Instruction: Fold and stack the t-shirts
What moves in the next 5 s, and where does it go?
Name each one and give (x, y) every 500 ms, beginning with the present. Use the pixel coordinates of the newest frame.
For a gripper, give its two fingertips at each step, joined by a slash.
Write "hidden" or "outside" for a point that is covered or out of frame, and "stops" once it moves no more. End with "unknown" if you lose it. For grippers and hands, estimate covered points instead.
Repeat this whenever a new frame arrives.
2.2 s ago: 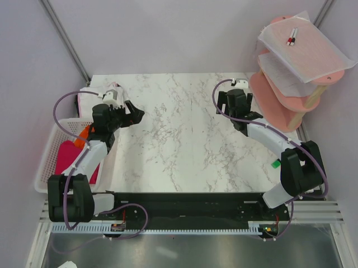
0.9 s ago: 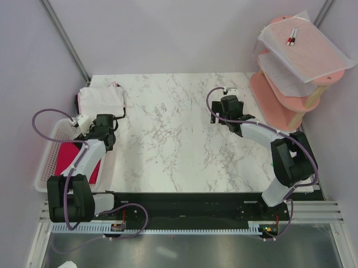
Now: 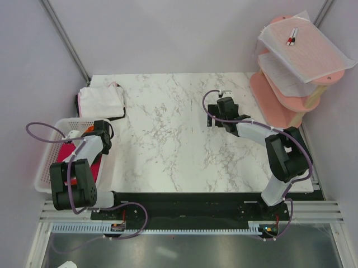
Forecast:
crimson t-shirt: (77, 161) (79, 157) (114, 118) (169, 109) (180, 129) (180, 129) (185, 128) (199, 121) (189, 124) (190, 123) (203, 111)
robot's left gripper: (85, 163)/(85, 163) (83, 152)/(83, 152) (111, 108)/(111, 108) (171, 109)/(171, 109) (170, 127)/(187, 127) (160, 120)/(178, 120) (151, 122)/(169, 121) (143, 119)/(162, 116) (156, 125)/(173, 125) (166, 132)/(172, 132) (170, 110)/(170, 110)
robot's right gripper: (210, 121)/(227, 120) (209, 122)/(226, 122) (210, 122)/(227, 122) (211, 121)/(228, 121) (200, 125)/(214, 127) (189, 131)/(191, 132) (205, 118)/(205, 118) (187, 94)/(187, 94) (168, 105)/(168, 105) (169, 101)/(169, 101) (174, 99)/(189, 99)

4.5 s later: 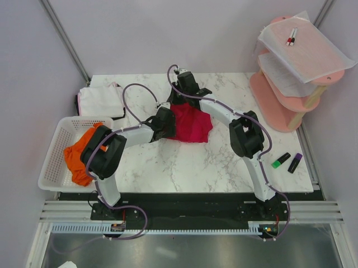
crimson t-shirt: (189, 123) (203, 112) (216, 100) (214, 105) (188, 122) (180, 125) (180, 125) (180, 125) (179, 125) (176, 124) (176, 123)
robot's left gripper: (165, 132)/(174, 132) (168, 116)/(168, 116) (225, 50)/(225, 50) (184, 51)/(184, 51) (139, 127)/(141, 126) (133, 116)/(151, 110) (150, 118)/(166, 116) (156, 120)/(162, 119) (150, 114)/(150, 114) (147, 100)/(147, 100) (143, 93)/(143, 93)
robot's right gripper: (169, 101)/(169, 101) (171, 99)/(186, 99) (232, 78)/(252, 84) (236, 91)/(256, 97) (224, 104)/(242, 108) (214, 118)/(230, 120) (212, 117)/(228, 119) (211, 114)/(227, 117) (211, 113)/(226, 116) (213, 110)/(228, 114) (224, 103)/(237, 110)

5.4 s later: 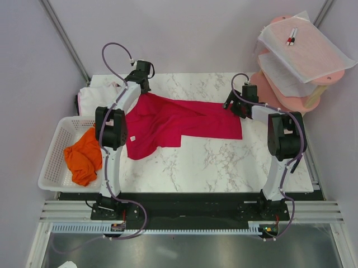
robot's left gripper: (141, 91)/(141, 91) (140, 91)/(140, 91) (140, 91)/(140, 91) (132, 91)/(148, 89) (139, 109)/(154, 109) (146, 111)/(161, 111) (154, 106)/(154, 106) (148, 105)/(148, 105) (148, 105)/(148, 105) (148, 105)/(148, 105) (143, 98)/(143, 98)
robot's right gripper: (223, 107)/(235, 113) (224, 107)/(232, 111) (226, 106)/(226, 106) (225, 93)/(225, 93) (224, 94)/(224, 94) (223, 94)/(223, 94) (220, 94)/(227, 99) (224, 96)/(234, 102) (224, 97)/(233, 104) (226, 104)/(227, 104) (224, 94)/(224, 94)

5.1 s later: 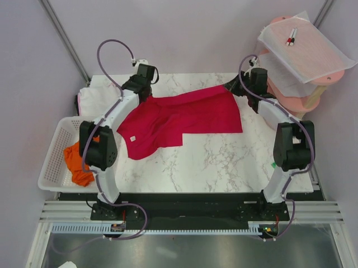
crimson t-shirt: (178, 118) (179, 125) (178, 137) (178, 138) (185, 143) (187, 131) (187, 132) (188, 136) (189, 139) stops
robot's left gripper: (140, 92)/(140, 92) (117, 94)/(117, 94) (84, 93)/(84, 93) (128, 57)/(128, 57) (146, 85)/(146, 85) (138, 79)/(138, 79) (136, 89)/(136, 89) (136, 105)/(136, 105) (132, 110)/(132, 110) (118, 128)/(137, 126) (139, 117)/(139, 117)
robot's right gripper: (225, 86)/(225, 86) (238, 88)/(238, 88) (263, 104)/(263, 104) (247, 90)/(247, 90) (226, 105)/(226, 105) (236, 93)/(236, 93) (236, 91)/(236, 91) (236, 101)/(236, 101) (240, 104)/(240, 104) (238, 108)/(243, 110) (224, 106)/(228, 107)

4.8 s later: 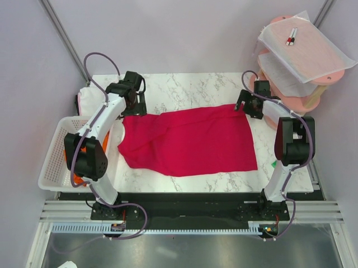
crimson t-shirt: (190, 141) (190, 141) (192, 136) (196, 132) stops
robot's left gripper: (121, 118)/(140, 116) (143, 122)/(143, 122) (147, 118)/(147, 118) (149, 105)/(149, 105) (148, 104)/(157, 103) (148, 116)/(160, 116) (148, 117)/(160, 117) (145, 120)/(161, 119) stops
robot's right gripper: (235, 110)/(250, 116) (215, 111)/(215, 111) (216, 107)/(216, 107) (224, 104)/(224, 104) (245, 104)/(255, 109) (244, 96)/(252, 101) (241, 98)/(248, 103) (216, 107)/(229, 110) (189, 119)/(196, 120) (169, 121)/(176, 121) (168, 123)/(174, 123)

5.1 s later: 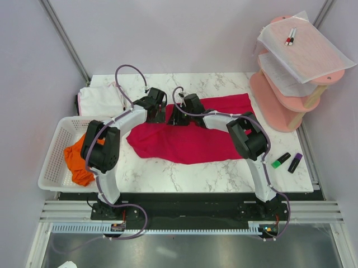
robot's left gripper: (144, 121)/(159, 121) (142, 122)/(158, 122) (138, 123)/(153, 122) (135, 121)/(149, 120) (135, 121)/(149, 120) (135, 121)/(148, 120) (135, 121)/(148, 120) (135, 121)/(148, 120) (134, 121)/(148, 120) (132, 120)/(146, 119) (132, 118)/(145, 117)
robot's right gripper: (168, 123)/(173, 124) (163, 120)/(168, 120) (158, 118)/(163, 118) (156, 123)/(161, 123) (162, 131)/(168, 129) (166, 126)/(171, 125) (163, 122)/(168, 121) (158, 121)/(163, 120) (161, 123)/(161, 123) (160, 128)/(160, 128) (171, 136)/(176, 135)

